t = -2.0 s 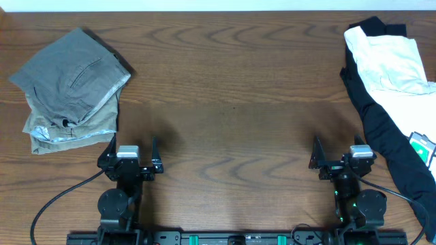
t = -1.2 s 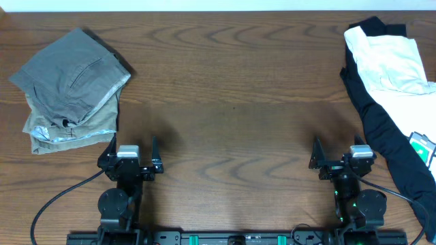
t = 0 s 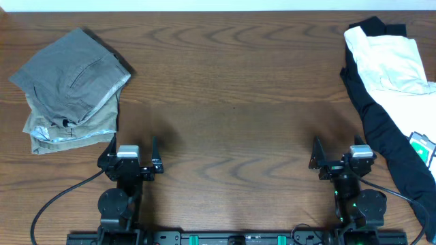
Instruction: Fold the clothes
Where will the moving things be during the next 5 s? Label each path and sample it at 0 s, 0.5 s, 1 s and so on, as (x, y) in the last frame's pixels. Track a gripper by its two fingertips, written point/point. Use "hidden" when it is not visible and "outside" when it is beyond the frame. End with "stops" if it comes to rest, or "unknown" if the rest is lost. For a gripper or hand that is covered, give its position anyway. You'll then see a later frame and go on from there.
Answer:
white printed t-shirt: (407, 97) (407, 97) (407, 97) (407, 97) (407, 97) (407, 97) (407, 97) (407, 96) (380, 96) (353, 95) (329, 95)
robot's left gripper: (118, 138)/(154, 138) (120, 139)/(155, 137) (112, 131)/(149, 127) (115, 129)/(152, 125) (116, 130)/(153, 126) (116, 130)/(153, 126) (116, 130)/(153, 126) (116, 128)/(153, 124) (116, 127)/(152, 122) (116, 127)/(153, 122) (119, 124)/(155, 119)
robot's right gripper: (316, 137)/(353, 135) (316, 138)/(353, 136) (325, 124)/(365, 123) (328, 93)/(369, 92) outside outside outside outside outside (354, 65)/(354, 65) (250, 84)/(266, 76)

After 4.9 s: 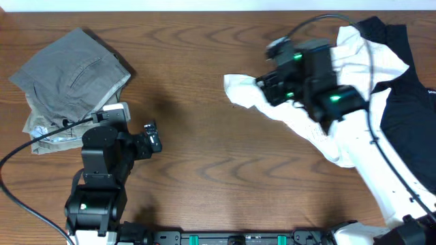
white printed t-shirt: (329, 95) (327, 95) (327, 95) (327, 95) (327, 95) (316, 94) (264, 92) (253, 91) stops
robot's left gripper: (118, 125)/(154, 120) (143, 118)/(177, 119) (215, 100)/(244, 106) (243, 108)/(268, 110) (252, 100)/(267, 101) (235, 97)/(235, 97) (153, 85)/(180, 76) (190, 139)/(220, 139) (214, 151)/(242, 152) (214, 156)/(240, 151) (231, 155)/(235, 154)
robot's right gripper: (254, 82)/(268, 76) (295, 70)/(324, 66) (332, 87)/(367, 90) (332, 89)/(368, 92) (332, 92)/(367, 95) stops

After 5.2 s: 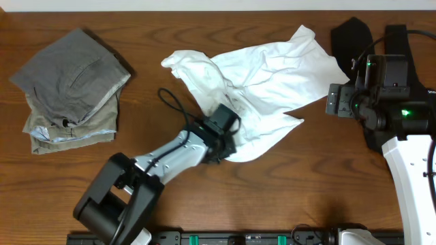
white printed t-shirt: (252, 90) (242, 93) (242, 93) (242, 93) (242, 93) (238, 97) (232, 101) (232, 101) (232, 101) (232, 100) (232, 94)
robot's left gripper: (222, 149)/(222, 149) (163, 127)/(178, 117) (165, 155)/(188, 142) (169, 154)/(190, 142) (182, 147)/(187, 144) (173, 151)/(173, 151) (156, 151)/(156, 150) (156, 152)/(157, 152) (156, 152)/(157, 152) (156, 152)/(157, 152) (160, 138)/(161, 137)
robot's right gripper: (331, 95)/(368, 98) (331, 95)/(368, 98) (331, 95)/(369, 98) (331, 95)/(369, 98) (332, 95)/(369, 98) (331, 96)/(369, 99) (304, 81)/(334, 83) (290, 64)/(316, 65) (289, 67)/(310, 67) (303, 67)/(303, 67) (324, 62)/(324, 62)

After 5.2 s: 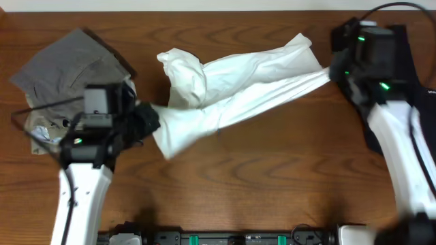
white printed t-shirt: (232, 91) (262, 92) (247, 136) (244, 86) (242, 35) (243, 97) (243, 102) stops
robot's left gripper: (156, 112)/(156, 112) (103, 69)/(103, 68) (104, 60)/(104, 59) outside (139, 36)/(139, 36) (167, 126)/(167, 125) (168, 158)/(169, 157) (162, 148)/(163, 148) (146, 121)/(146, 121) (150, 116)/(150, 116) (149, 102)/(150, 101)
robot's right gripper: (346, 55)/(346, 55) outside (432, 47)/(432, 47) (387, 16)/(387, 16) (386, 52)/(386, 52) (357, 114)/(357, 114) (353, 129)/(353, 129) (355, 133)/(355, 133) (363, 121)/(363, 121) (357, 115)/(357, 115) (349, 108)/(349, 108)

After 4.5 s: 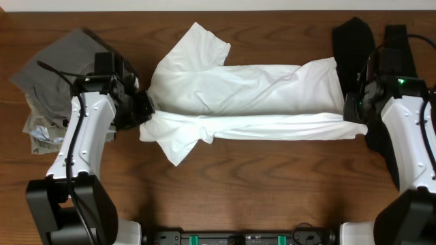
robot's left gripper: (150, 116)/(150, 116) (149, 102)/(150, 101) (141, 108)/(155, 102) (144, 131)/(158, 125) (145, 137)/(159, 130) (145, 137)/(159, 130) (145, 137)/(159, 130) (145, 137)/(159, 130) (149, 140)/(163, 134) (157, 150)/(170, 144) (181, 148)/(181, 148)
robot's right gripper: (357, 115)/(357, 115) (349, 108)/(349, 108) (337, 110)/(353, 113) (336, 113)/(353, 115) (336, 110)/(348, 112) (335, 114)/(343, 115) (340, 98)/(341, 98) (332, 104)/(347, 107) (331, 115)/(346, 117) stops

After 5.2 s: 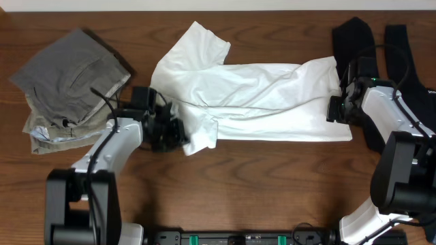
robot's left gripper: (192, 137)/(192, 137) (201, 99)/(202, 99) (216, 94)/(216, 94) (212, 84)/(221, 84) (193, 103)/(203, 100) (155, 127)/(167, 121) (154, 132)/(166, 125) (161, 126)/(163, 125) (151, 112)/(152, 112) (150, 115)/(151, 115) (150, 118)/(151, 118)
robot's right gripper: (330, 117)/(346, 120) (330, 117)/(346, 120) (330, 117)/(346, 120) (330, 117)/(346, 120) (330, 117)/(346, 120) (330, 117)/(347, 120) (330, 118)/(347, 121) (330, 118)/(347, 121) (329, 118)/(345, 121) (308, 112)/(320, 114) (306, 118)/(319, 120)

